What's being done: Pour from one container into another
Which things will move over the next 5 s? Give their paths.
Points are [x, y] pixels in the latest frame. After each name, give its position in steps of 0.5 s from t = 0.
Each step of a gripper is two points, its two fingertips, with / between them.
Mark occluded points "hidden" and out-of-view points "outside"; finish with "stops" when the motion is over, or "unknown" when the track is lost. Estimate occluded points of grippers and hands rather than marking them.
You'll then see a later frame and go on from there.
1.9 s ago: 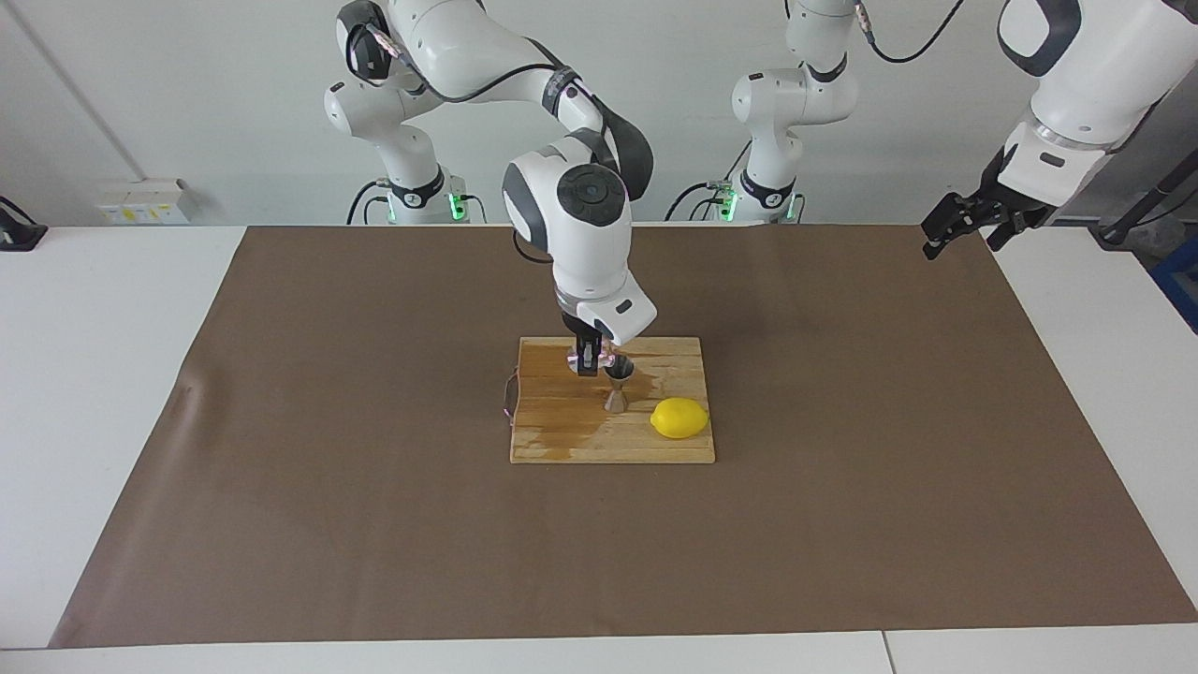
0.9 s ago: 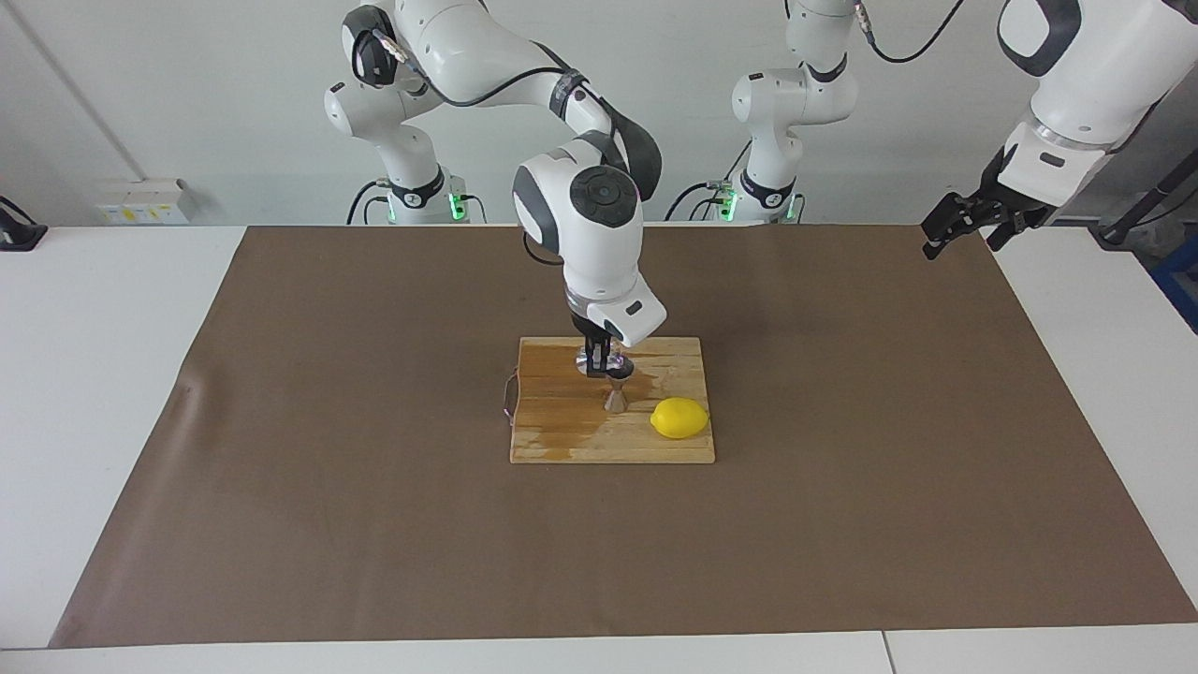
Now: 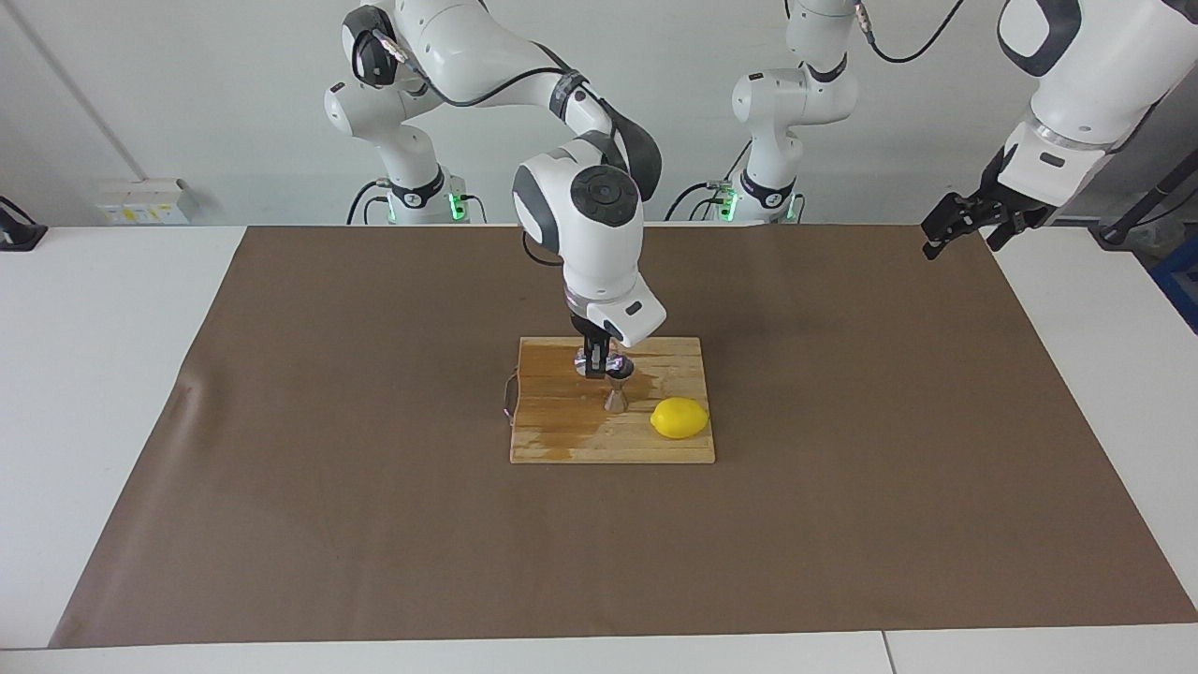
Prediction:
small clear glass: [599, 363] [600, 363] [607, 363] [608, 361] [600, 363] [569, 359] [475, 374] [396, 385] [349, 380] [335, 375] [327, 389]
robot's right gripper: [595, 375]/[596, 349] [599, 373]/[601, 348] [605, 374]/[606, 348] [604, 374]/[605, 349] [599, 376]/[601, 350] [548, 383]/[554, 353] [435, 405]/[441, 374] [368, 407]/[370, 380] [347, 397]/[348, 373] [341, 392]/[343, 369] [332, 408]/[338, 385]

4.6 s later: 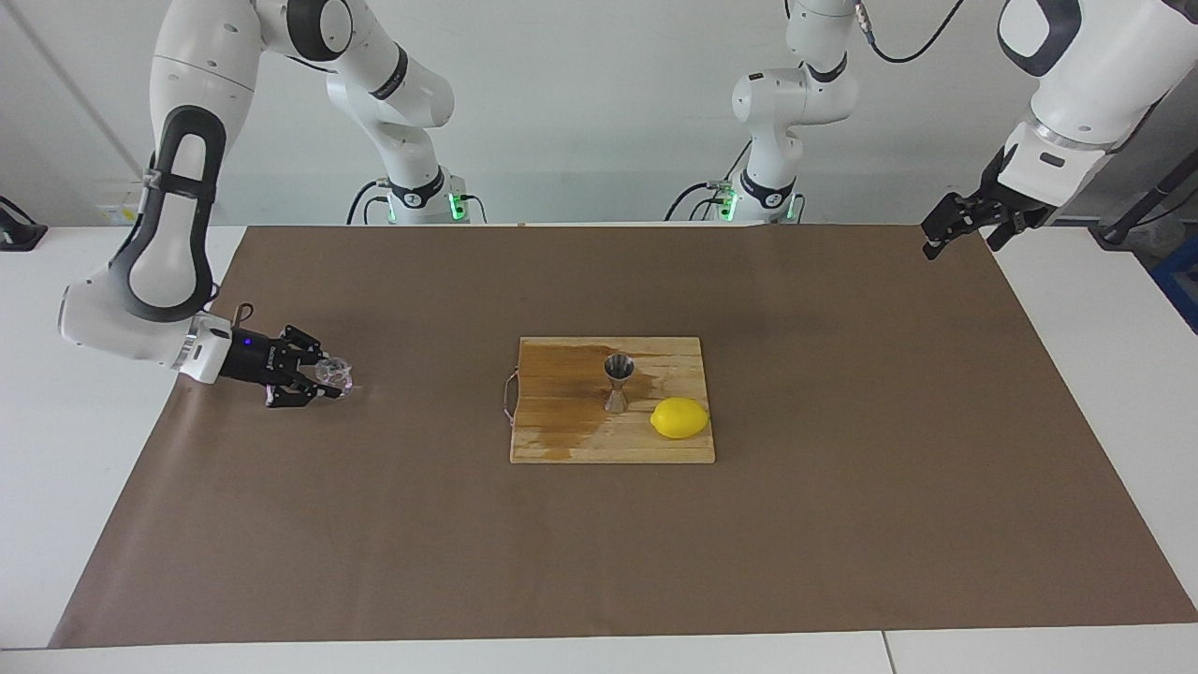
small clear glass: [333, 374] [326, 394] [329, 402] stops
robot's right gripper: [338, 396]/[342, 373] [332, 412]/[337, 389] [330, 421]/[339, 383] [320, 424]/[333, 379] [338, 402]/[358, 349] [356, 404]/[391, 352] [346, 401]/[395, 360] [297, 383]/[364, 366] [271, 319]/[339, 324] [243, 267]/[307, 274] [245, 270]/[311, 276]

